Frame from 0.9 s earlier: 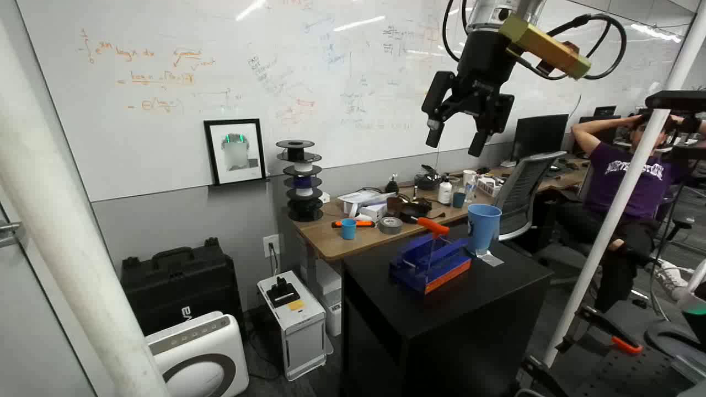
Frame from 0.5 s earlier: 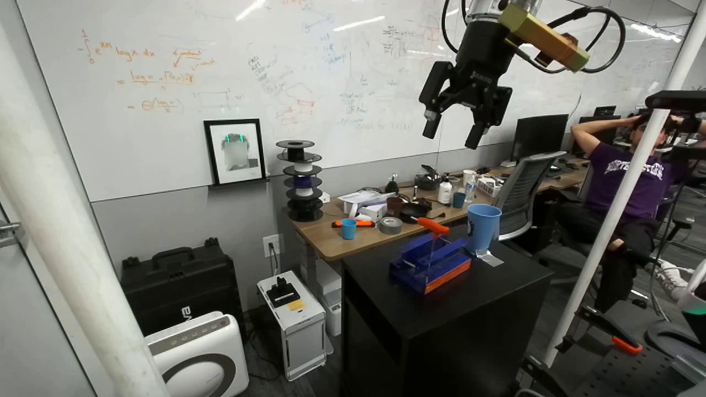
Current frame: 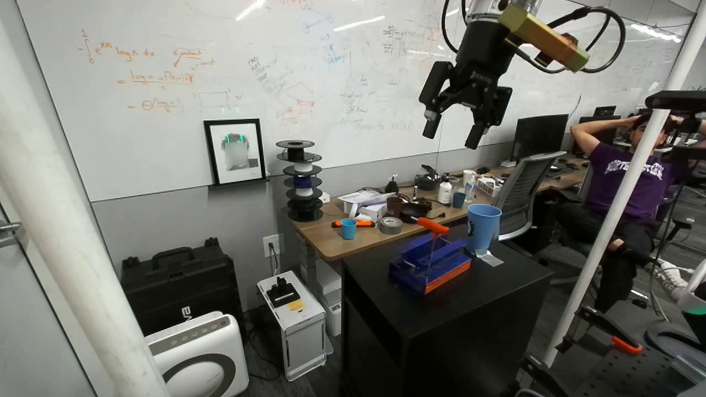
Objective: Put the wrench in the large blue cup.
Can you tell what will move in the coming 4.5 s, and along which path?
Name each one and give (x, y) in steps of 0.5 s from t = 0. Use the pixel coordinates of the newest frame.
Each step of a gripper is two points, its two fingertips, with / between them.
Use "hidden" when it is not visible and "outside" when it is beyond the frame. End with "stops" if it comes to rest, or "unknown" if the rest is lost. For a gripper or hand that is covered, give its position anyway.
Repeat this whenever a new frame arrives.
orange T-handle wrench: (431, 243) (431, 243) (431, 243) (431, 243) (431, 243) (432, 241) (431, 214) (454, 173) (488, 163) (494, 185)
gripper: (468, 147)/(429, 139) (471, 157)/(433, 150) (482, 182)/(453, 188) (464, 214)/(442, 224) (448, 232)/(434, 240) (440, 232)/(436, 235) (439, 207)/(435, 210) (460, 160)/(456, 162) (503, 154)/(497, 155) (508, 173)/(502, 175)

